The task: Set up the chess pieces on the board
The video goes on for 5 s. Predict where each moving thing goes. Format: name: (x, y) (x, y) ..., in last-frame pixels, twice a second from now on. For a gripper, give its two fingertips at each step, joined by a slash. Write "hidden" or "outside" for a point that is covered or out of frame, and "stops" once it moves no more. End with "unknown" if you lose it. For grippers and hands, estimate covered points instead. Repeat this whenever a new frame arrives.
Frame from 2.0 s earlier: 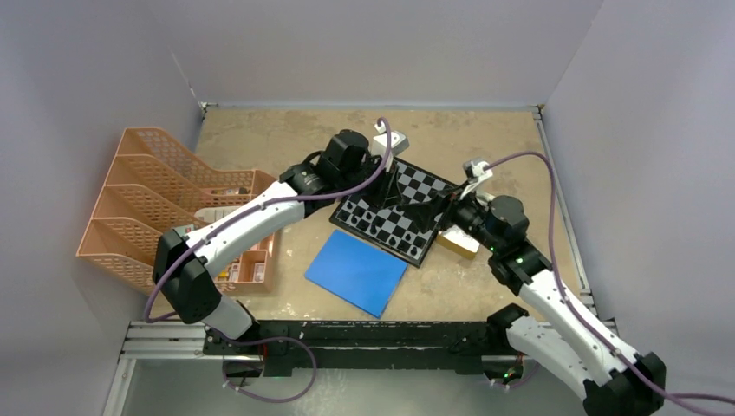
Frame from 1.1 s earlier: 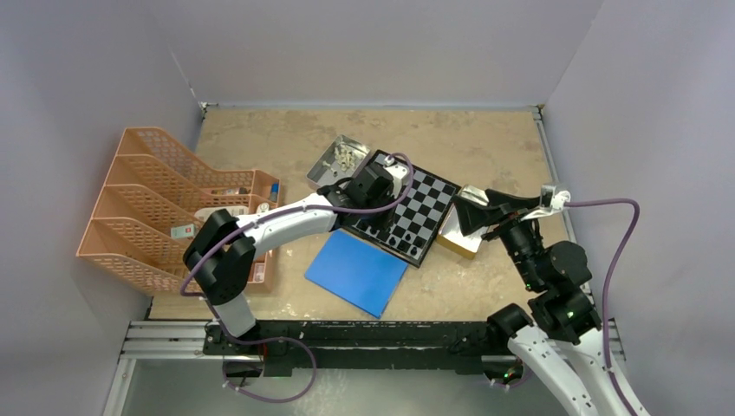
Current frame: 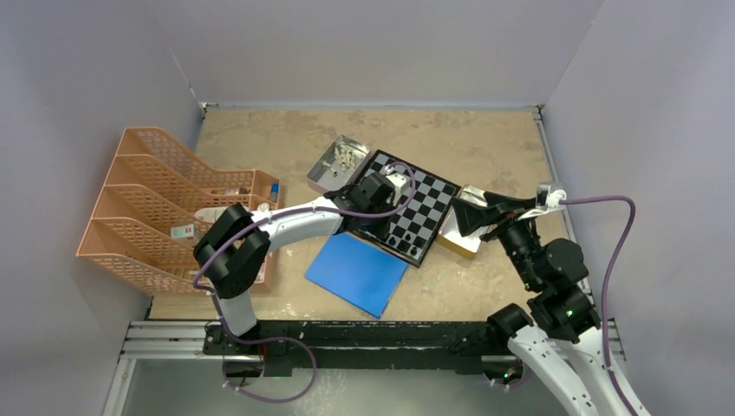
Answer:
robot's left gripper: (385, 228)/(388, 230) (385, 227)/(388, 229) (384, 227)/(389, 230) (380, 225)/(389, 231) (379, 194)/(399, 205) (344, 203)/(368, 218) (329, 222)/(350, 239) (329, 229)/(349, 248) (333, 235)/(351, 254) stops
robot's right gripper: (453, 196)/(483, 191) (453, 196)/(483, 191) (453, 196)/(483, 191) (450, 195)/(480, 190) (436, 188)/(465, 193) (446, 183)/(470, 196) (487, 188)/(494, 194) (493, 164)/(504, 168) (487, 183)/(494, 182) (484, 203)/(489, 201) (485, 207)/(492, 204)

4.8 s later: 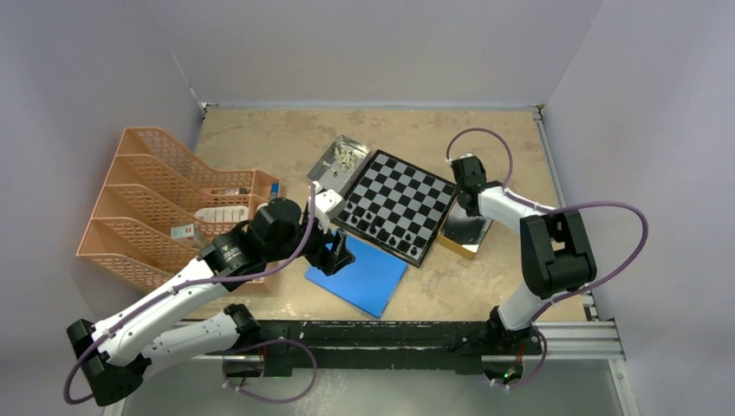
robot's left gripper: (337, 239)/(354, 257) (337, 239)/(354, 257) (337, 239)/(354, 257) (337, 239)/(354, 257) (337, 239)/(354, 257) (337, 239)/(354, 257) (337, 239)/(354, 257) (337, 239)/(354, 257) (338, 238)/(354, 254) (351, 213)/(368, 227) (377, 187)/(390, 197)
robot's right gripper: (485, 207)/(491, 204) (485, 209)/(493, 205) (485, 208)/(494, 204) (486, 211)/(495, 207) (482, 212)/(490, 208) (478, 211)/(484, 209) (478, 212)/(480, 211) (481, 198)/(482, 198) (448, 173)/(449, 172) (392, 180)/(393, 180) (383, 181)/(384, 181)

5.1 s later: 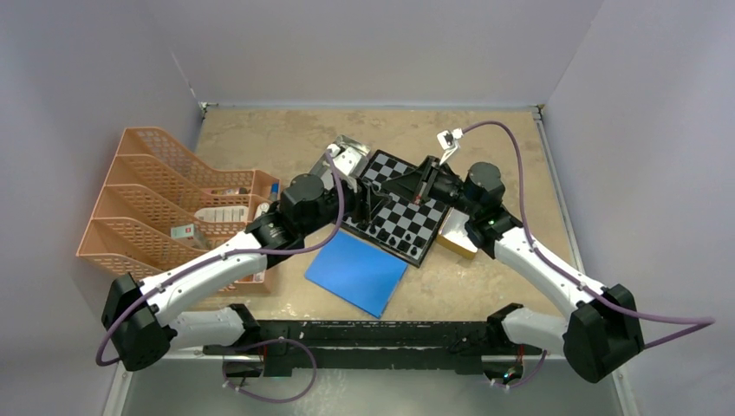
black chess piece: (381, 186) (378, 195) (381, 210) (389, 214) (400, 203) hidden hidden hidden (390, 228) stops
robot's left gripper: (380, 187)/(391, 196) (387, 195)/(390, 199) (387, 212)/(389, 217) (385, 214)/(389, 223) (350, 201)/(371, 228) (316, 201)/(341, 225) (306, 199)/(334, 222) stops
robot's right gripper: (383, 183)/(384, 183) (385, 191)/(385, 191) (385, 211)/(385, 210) (387, 216)/(388, 215) (410, 192)/(411, 191) (399, 214)/(400, 213) (389, 223)/(391, 223) stops

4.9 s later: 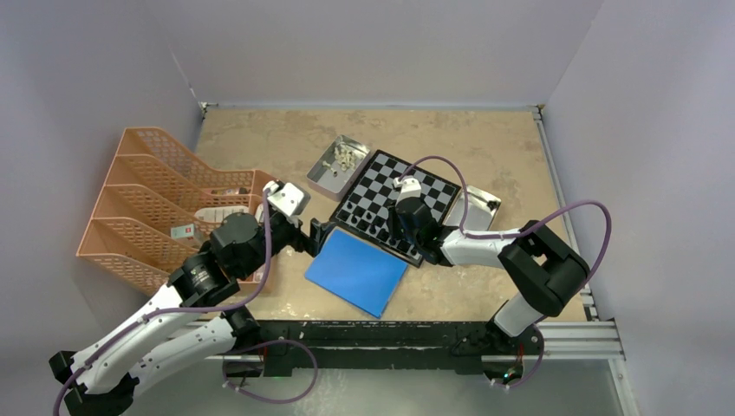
robot's left gripper: (307, 199)/(335, 221) (305, 199)/(334, 221) (306, 201)/(334, 223) (317, 214)/(346, 235) (315, 225)/(342, 248) (316, 233)/(341, 256) stops
robot's right gripper: (387, 221)/(391, 220) (386, 222)/(390, 221) (385, 220)/(392, 219) (394, 192)/(403, 194) (458, 185)/(464, 190) (476, 178)/(481, 181) (483, 173)/(487, 172) (479, 189)/(486, 187) (483, 199)/(488, 197) (486, 201)/(491, 199) (488, 203)/(494, 201)

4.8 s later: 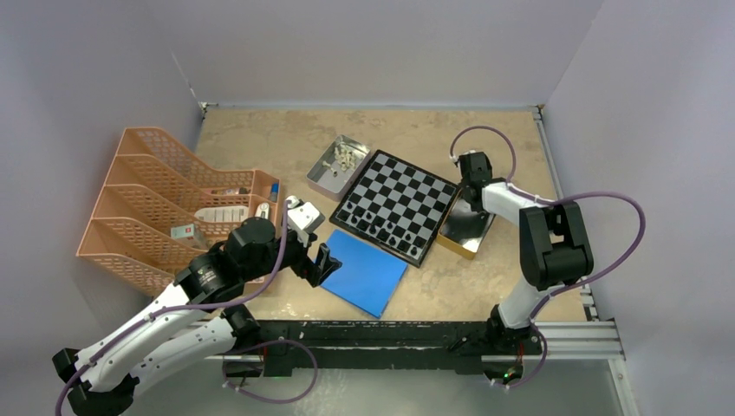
robot's right gripper: (488, 203)/(494, 201) (488, 207)/(494, 204) (485, 208)/(490, 206) (482, 206)/(487, 203) (486, 203)/(493, 200) (487, 206)/(494, 203) (480, 205)/(484, 203) (476, 207)/(482, 204) (475, 202)/(484, 199) (472, 202)/(481, 199) (467, 205)/(477, 202)

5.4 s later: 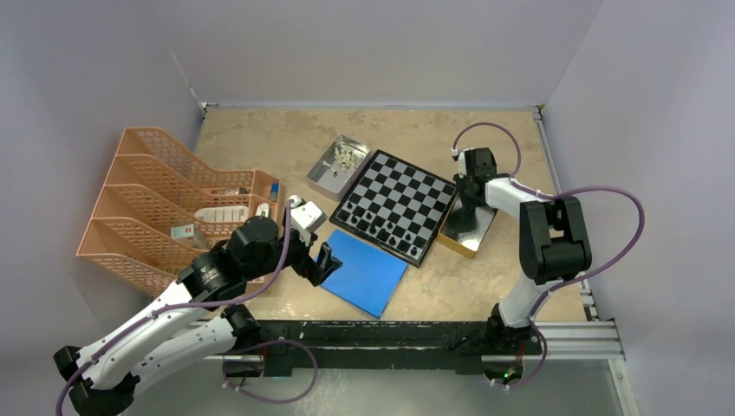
robot's right gripper: (468, 204)/(475, 202) (467, 202)/(474, 200) (470, 202)/(472, 201) (470, 201)/(474, 200) (468, 187)/(475, 187) (471, 190)/(479, 191) (470, 198)/(478, 198) (469, 199)/(476, 200) (472, 199)/(477, 199) (472, 203)/(476, 203) (462, 196)/(466, 197)

